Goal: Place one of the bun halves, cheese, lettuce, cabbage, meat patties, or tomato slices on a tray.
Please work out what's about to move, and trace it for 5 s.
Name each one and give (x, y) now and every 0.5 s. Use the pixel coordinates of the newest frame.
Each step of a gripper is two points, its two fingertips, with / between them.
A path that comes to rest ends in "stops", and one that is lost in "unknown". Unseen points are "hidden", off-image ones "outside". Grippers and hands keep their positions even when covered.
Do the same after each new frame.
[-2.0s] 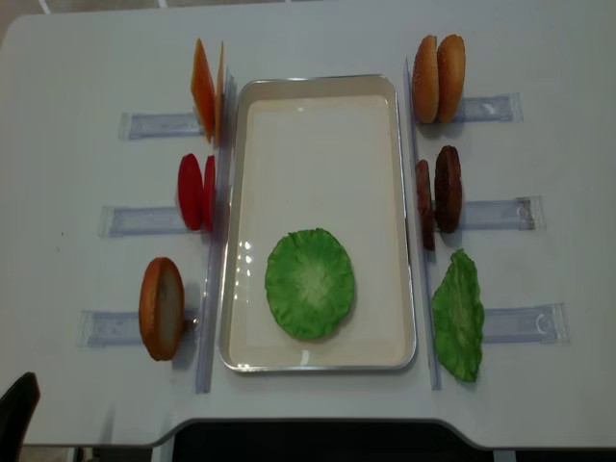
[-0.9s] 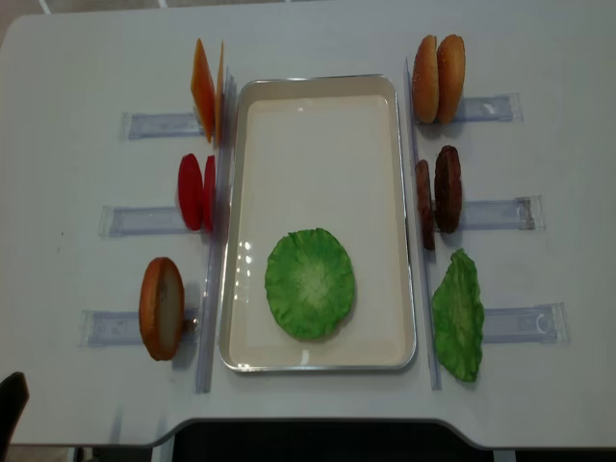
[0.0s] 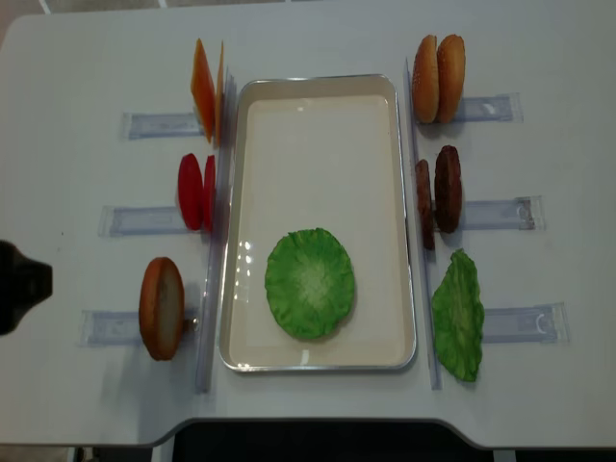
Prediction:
black robot gripper: (50, 268)/(50, 291) (73, 181)/(46, 179) (71, 147)/(20, 145) (99, 105)/(51, 106) (132, 109)/(86, 107) (194, 123)/(147, 121) (215, 143)/(169, 142) (220, 177)/(176, 174) (226, 181)/(184, 177) (231, 185)/(192, 181) (230, 191)/(197, 187)

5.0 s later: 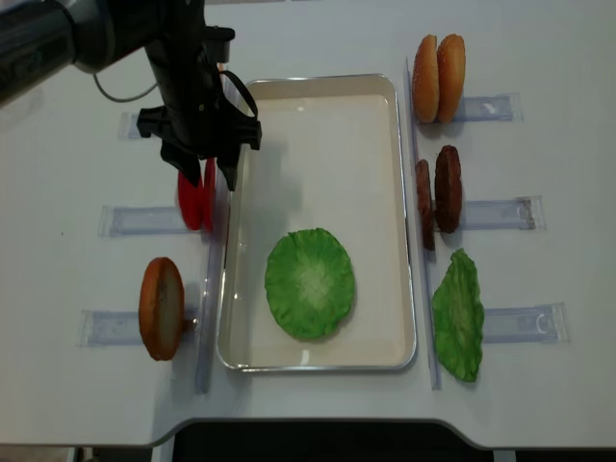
red tomato slice: (209, 193) (208, 193) (207, 188) (243, 207) (279, 227) (298, 243) (306, 256) (313, 264) (317, 267) (318, 269) (314, 272)
black robot gripper: (232, 191)/(196, 187) (212, 192)/(202, 190) (208, 188)/(201, 187) (240, 206)/(233, 206) (272, 224)/(265, 226) (289, 241)/(280, 244) (296, 256)/(286, 261) (303, 266)/(292, 270) (306, 269)/(295, 272) (307, 271)/(295, 274) (308, 272)/(288, 279)

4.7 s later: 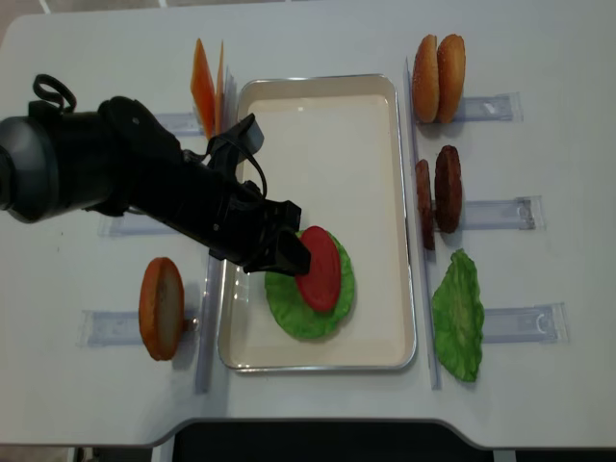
red tomato slice: (318, 269) (312, 273) (307, 277) (306, 280) stops
black robot gripper: (307, 271)/(295, 274) (309, 273)/(284, 282) (300, 271)/(263, 281) (256, 255)/(212, 258) (218, 238)/(167, 234) (179, 210)/(125, 207) (105, 188)/(55, 192) (66, 224)/(36, 225) (16, 325)/(17, 352) (43, 386)/(47, 409) (47, 380)/(52, 402)

